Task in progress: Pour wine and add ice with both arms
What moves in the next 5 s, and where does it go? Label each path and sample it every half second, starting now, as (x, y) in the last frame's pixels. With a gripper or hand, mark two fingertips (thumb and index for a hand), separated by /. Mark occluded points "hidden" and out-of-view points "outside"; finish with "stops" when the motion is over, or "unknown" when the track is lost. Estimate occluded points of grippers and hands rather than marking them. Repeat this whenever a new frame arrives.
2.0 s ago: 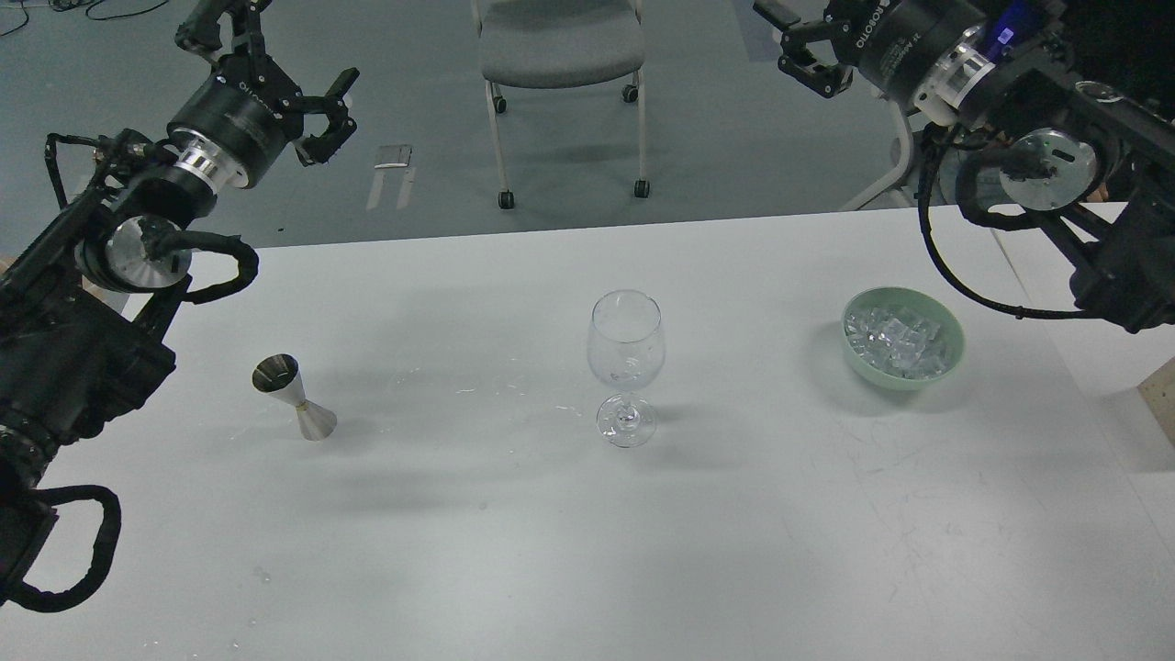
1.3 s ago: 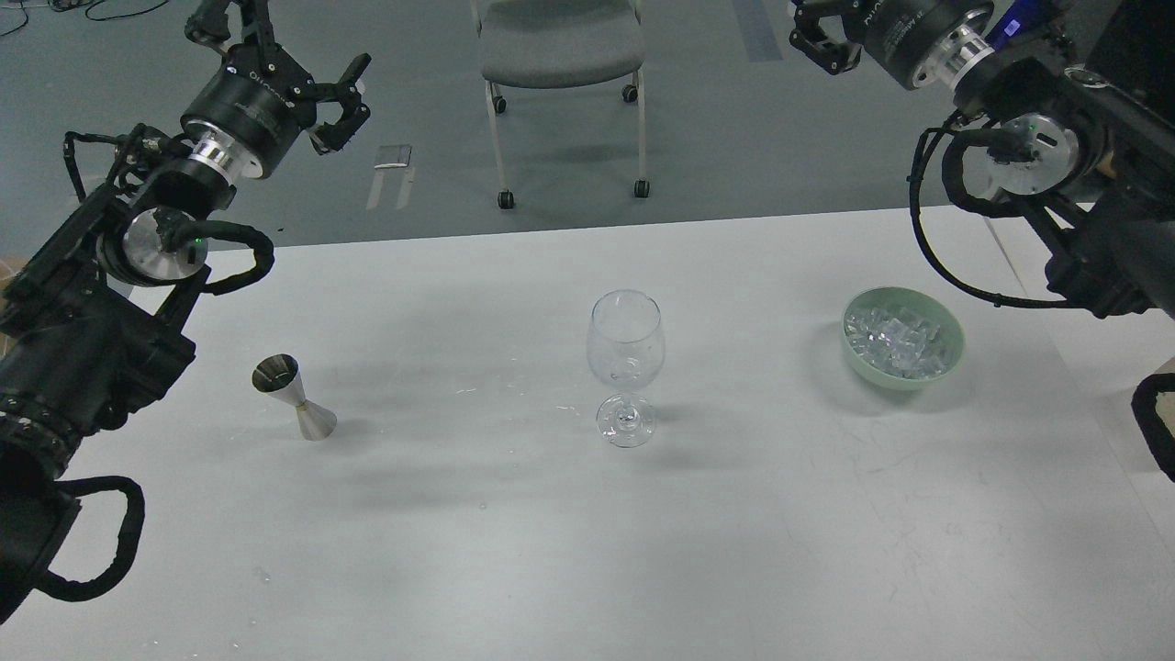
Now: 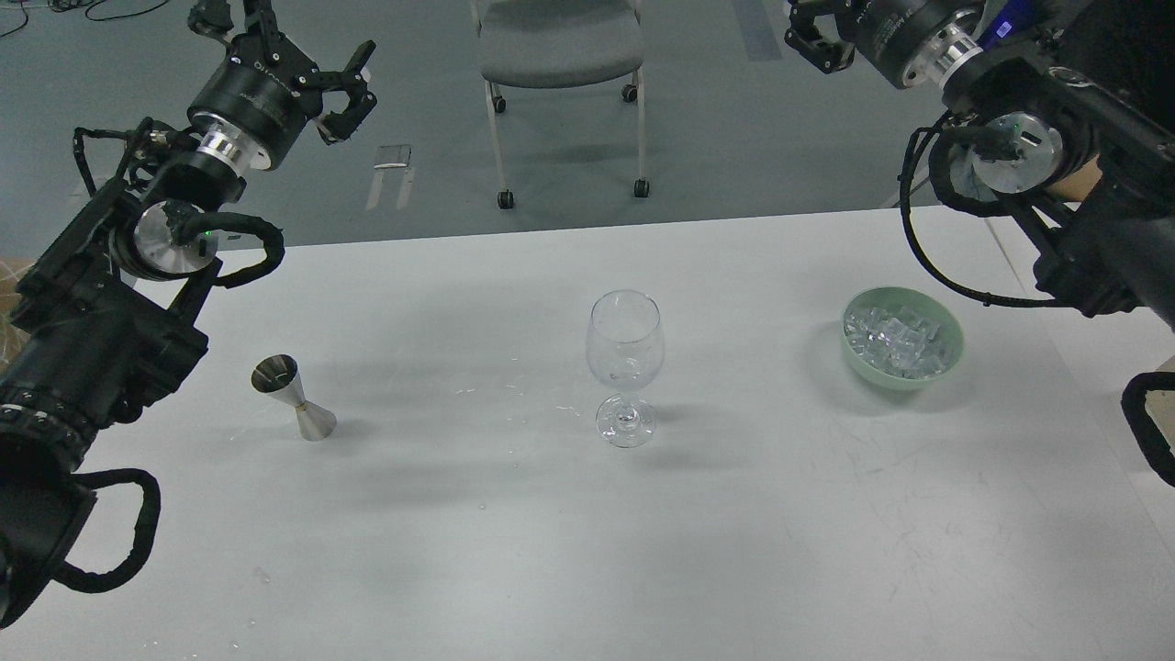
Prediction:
left robot hand: (373, 44)/(275, 0) (360, 44)/(262, 0) (334, 58)/(231, 0) (250, 171)/(147, 96) (218, 362)/(114, 312) (263, 419)/(168, 379) (326, 426)/(240, 392) (324, 405)/(241, 376) (342, 405)/(260, 385) (343, 389)/(266, 388) (332, 378)/(284, 384)
right robot hand: (773, 0)/(848, 0) (773, 0)/(848, 0) (773, 0)/(848, 0) (765, 0)/(839, 0) (757, 19)/(836, 0) (753, 19)/(833, 0) (751, 17)/(832, 0) (753, 19)/(832, 0) (753, 25)/(832, 0) stops
robot's left gripper: outside/(364, 38) outside/(361, 38) outside/(336, 38) (141, 77)/(236, 155) (91, 292)/(195, 340) (176, 416)/(266, 453) (240, 395)/(320, 426) (238, 376)/(315, 403) (278, 377)/(340, 400) (292, 374)/(334, 389) (309, 368)/(318, 371)
robot's right gripper: outside outside outside outside outside/(767, 21) outside/(765, 14) outside/(759, 16) outside/(760, 20) outside/(761, 23) stops

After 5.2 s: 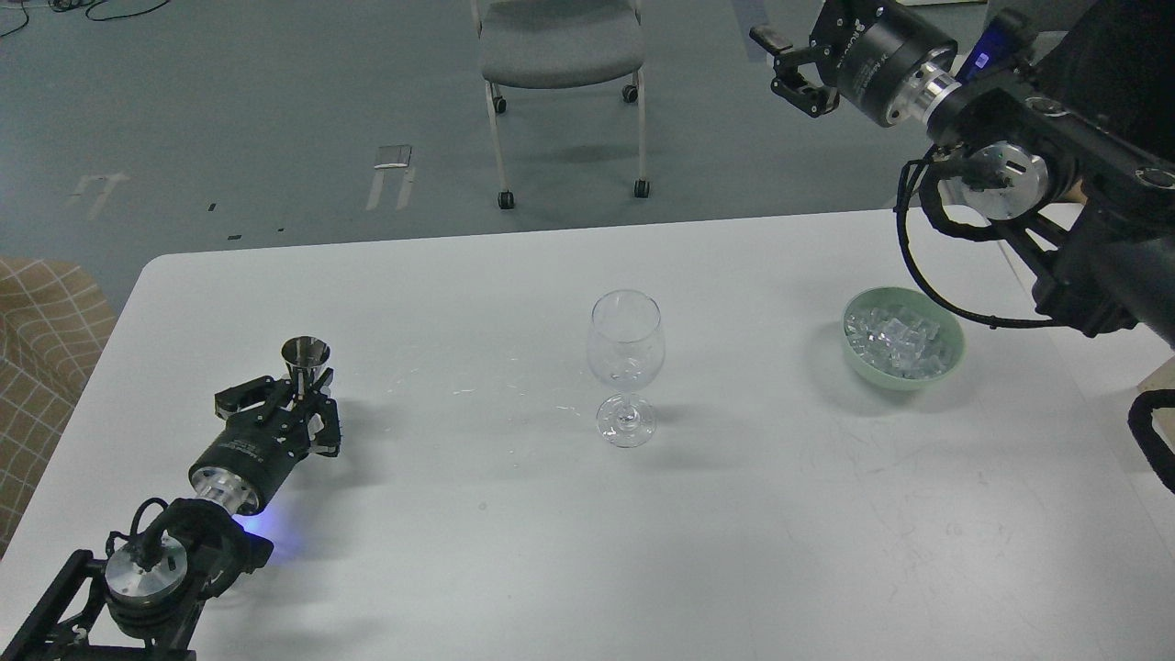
steel jigger: (307, 380) (312, 337) (355, 277) (410, 258) (450, 263) (489, 269) (527, 279) (555, 284) (568, 279) (577, 283) (578, 287)
left robot hand: (329, 375)/(290, 382) (337, 330)/(296, 339) (381, 273)/(337, 280) (434, 262)/(389, 260) (470, 274)/(428, 262) (506, 285)/(467, 265) (541, 296)/(505, 273) (564, 299)/(534, 272) (575, 296)/(546, 266) (579, 301)/(554, 269) (576, 306)/(555, 272)
robot's left gripper: (315, 367)/(315, 367) (321, 336)/(321, 336) (358, 247)/(358, 247) (434, 252)/(434, 252) (475, 256)/(475, 256) (512, 264)/(512, 264) (541, 270)/(541, 270) (573, 267)/(573, 267) (587, 262)/(587, 262) (587, 266)/(587, 266) (588, 277)/(588, 277)
robot's right gripper: outside/(759, 30) outside/(759, 31) outside outside outside outside outside outside outside outside outside

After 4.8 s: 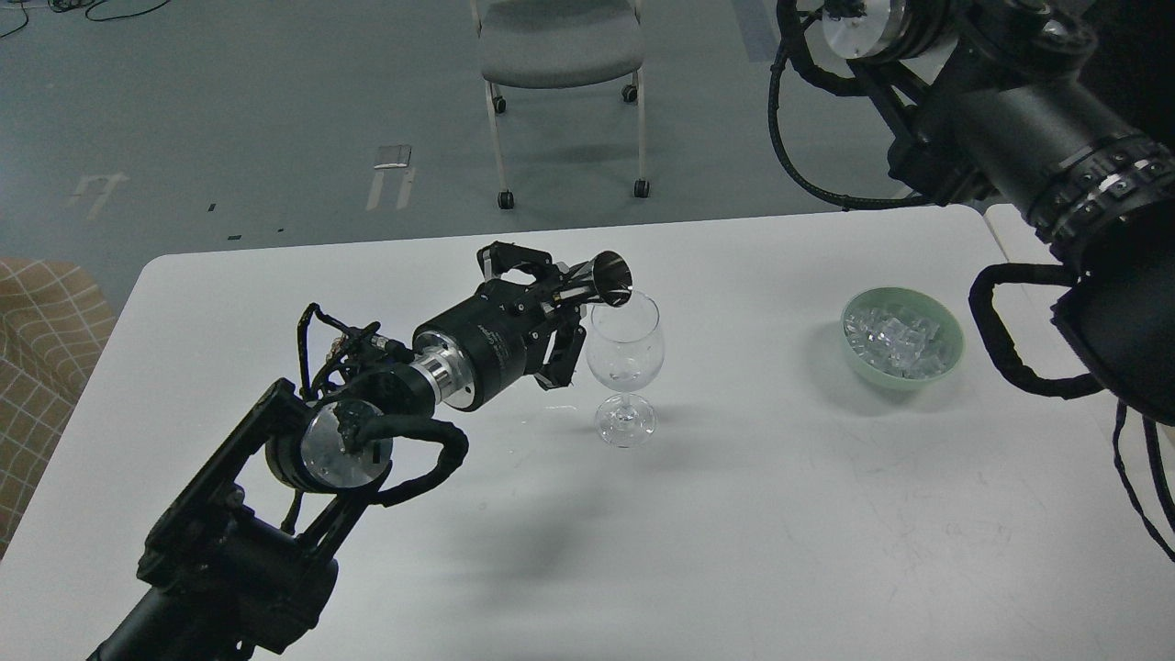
steel jigger: (580, 288) (574, 283) (564, 280) (554, 275) (545, 268) (542, 249) (540, 230) (546, 230) (560, 231) (552, 219) (541, 201)
left robot hand: (578, 307)/(556, 274) (570, 303)/(551, 269) (559, 299)/(543, 263) (549, 293)/(536, 256) (539, 285)/(529, 247) (533, 267)/(529, 225) (528, 249)/(529, 203) (533, 246)/(539, 200) (541, 244)/(556, 194) (526, 232)/(550, 181) (516, 216)/(541, 163)
robot's left gripper: (588, 271)/(588, 271) (581, 274)/(581, 274) (561, 270)/(561, 270) (553, 261)/(553, 261) (542, 252)/(542, 252) (531, 233)/(531, 233) (534, 210)/(534, 210) (541, 203)/(541, 203) (556, 200)/(556, 200) (546, 184)/(546, 184) (540, 164)/(540, 164)

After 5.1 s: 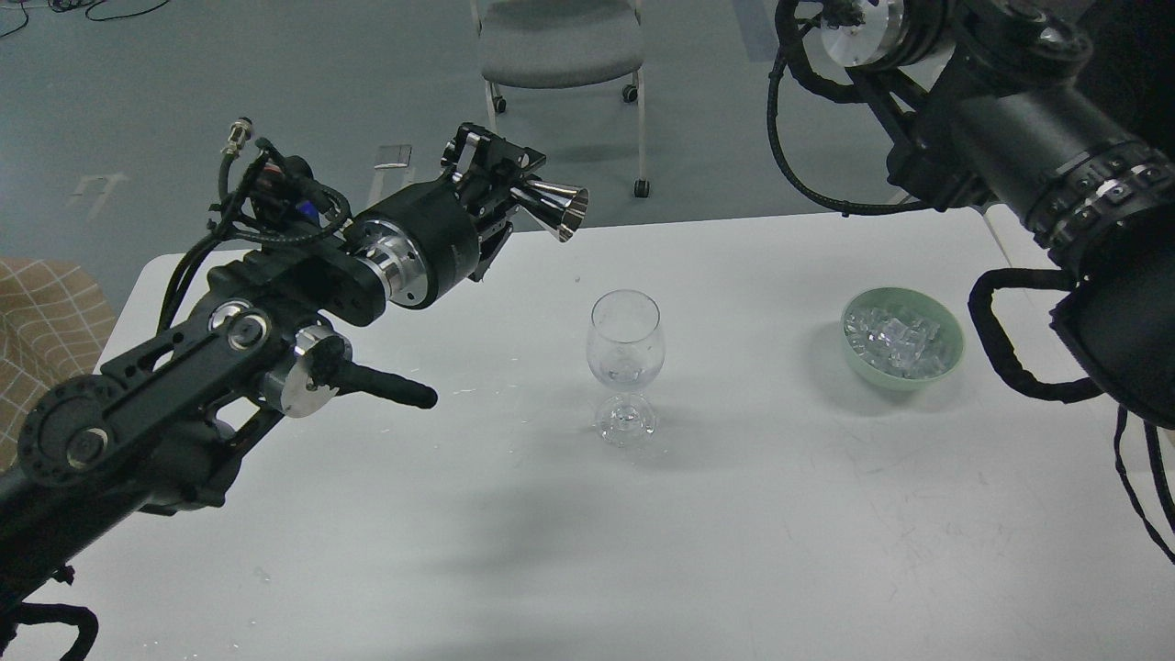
steel jigger: (540, 198) (417, 155) (317, 175) (285, 246) (279, 283) (292, 335) (301, 376) (300, 398) (289, 400) stops
left robot hand: (514, 213)/(540, 160) (428, 163)/(402, 143) (353, 169)/(296, 181) (318, 232)/(266, 253) (306, 269)/(257, 290) (315, 323)/(270, 341) (326, 362)/(280, 379) (336, 376)/(270, 382) (346, 391)/(268, 357) (288, 431)/(205, 395) (198, 468)/(110, 435)
right robot hand: outside outside (723, 9)/(799, 0) (836, 37)/(923, 0) (849, 57)/(941, 0) (836, 64)/(925, 0) (828, 68)/(915, 0) stops
robot's left gripper: (531, 162)/(531, 162) (426, 103)/(426, 103) (328, 153)/(333, 155) (300, 226)/(308, 229) (286, 249)/(296, 253) (294, 310)/(305, 315) (297, 349)/(326, 362) (292, 359)/(334, 377) (269, 358)/(341, 391) (240, 385)/(314, 418) (110, 441)/(193, 472)
robot's right gripper: outside outside outside outside/(851, 37) outside/(852, 57) outside/(835, 65) stops

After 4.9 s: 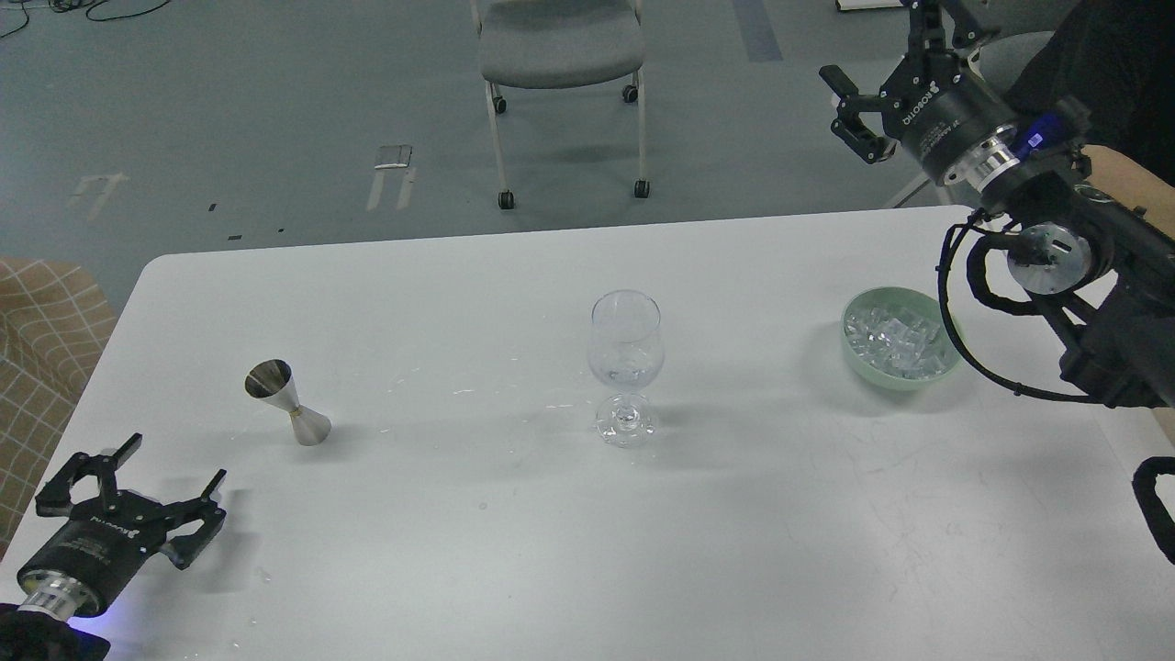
clear ice cube: (898, 329) (898, 329) (898, 329) (898, 329) (898, 329) (898, 329) (898, 325) (898, 293) (898, 260) (855, 232) (690, 252)
left robot hand: (224, 472)/(139, 437) (193, 368)/(108, 318) (203, 234)/(125, 161) (235, 137)/(160, 50) (247, 141)/(174, 56) (260, 146)/(188, 61) (268, 151)/(198, 66) (269, 152)/(198, 68) (269, 153)/(198, 69) (271, 154)/(200, 70) (282, 153)/(212, 70)
right robot hand: (822, 70)/(907, 0) (843, 98)/(922, 46) (871, 136)/(942, 109) (899, 207)/(962, 182) (891, 257)/(944, 230) (883, 307)/(927, 278) (876, 332)/(914, 302) (878, 302)/(908, 275) (880, 272)/(903, 248) (839, 245)/(857, 223) (675, 268)/(691, 242)
robot's left gripper: (143, 437)/(223, 470) outside/(76, 319) outside/(95, 152) (151, 46)/(224, 127) (183, 58)/(254, 137) (188, 61)/(257, 140) (189, 65)/(259, 144) (189, 66)/(259, 144) (190, 67)/(259, 145) (190, 69)/(259, 147) (204, 67)/(273, 145)
robot's right gripper: outside/(829, 69) outside/(820, 76) (862, 39)/(871, 99) (902, 216)/(962, 194) (906, 331)/(965, 297) (893, 333)/(931, 307) (875, 344)/(910, 316) (871, 341)/(893, 323) (887, 327)/(887, 327) (848, 240)/(848, 240) (673, 261)/(673, 261)

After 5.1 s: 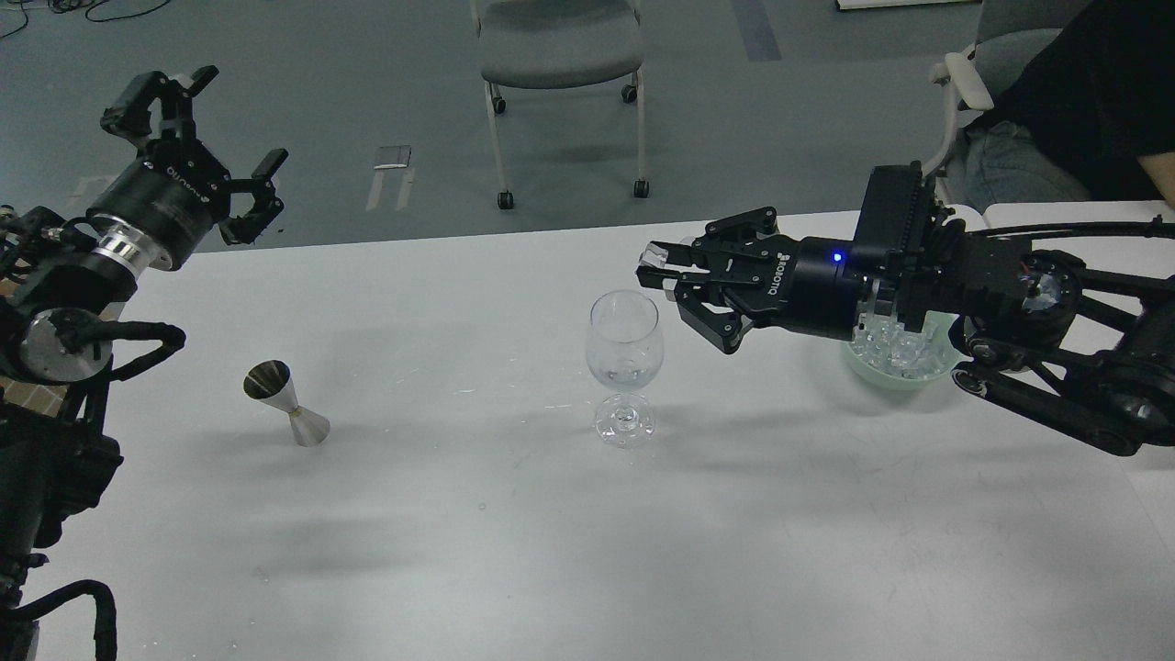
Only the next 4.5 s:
clear ice cube: (654, 257) (621, 277) (615, 294) (622, 345) (624, 365) stops
left robot hand: (285, 152)/(215, 70) (286, 154)/(217, 72) (286, 154)/(217, 72) (286, 154)/(217, 72) (285, 153)/(215, 70) (282, 148)/(210, 65) (274, 100)/(187, 21) (274, 60)/(170, 0) (264, 35)/(146, 0) (283, 44)/(165, 0)
right robot hand: (639, 274)/(654, 246) (607, 294)/(619, 265) (595, 296)/(607, 266) (586, 304)/(601, 265) (588, 258)/(614, 216) (607, 107)/(660, 68) outside outside outside outside
robot's left gripper: (207, 68)/(275, 145) (208, 71)/(276, 148) (208, 71)/(276, 148) (208, 71)/(276, 147) (208, 70)/(276, 147) (204, 65)/(274, 142) (175, 6)/(257, 88) outside/(278, 62) outside/(248, 23) outside/(280, 46)
robot's right gripper: (648, 275)/(648, 275) (610, 298)/(610, 298) (605, 304)/(611, 289) (589, 314)/(600, 286) (587, 323)/(605, 274) (597, 145)/(647, 94) outside outside outside outside

